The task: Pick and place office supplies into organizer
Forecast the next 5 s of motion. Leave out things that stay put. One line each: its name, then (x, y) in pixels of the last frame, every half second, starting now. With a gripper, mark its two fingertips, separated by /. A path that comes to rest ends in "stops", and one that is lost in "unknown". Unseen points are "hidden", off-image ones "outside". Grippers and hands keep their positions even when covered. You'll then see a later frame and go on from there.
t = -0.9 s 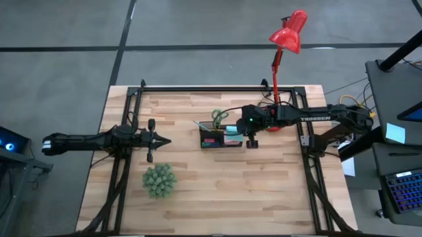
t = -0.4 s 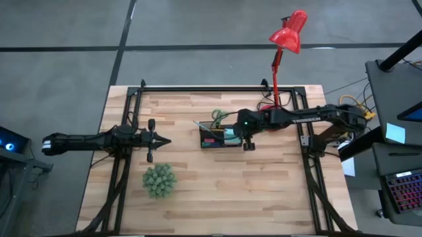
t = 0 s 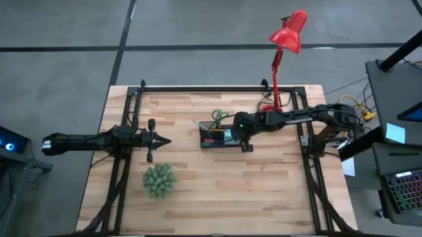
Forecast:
robot's right gripper: (235, 136)/(235, 136) (234, 139)/(234, 138) (234, 139)/(234, 139) (233, 142)/(233, 136) (229, 132)/(229, 127) (251, 129)/(252, 128) (261, 138)/(261, 138) (267, 137)/(267, 137) stops

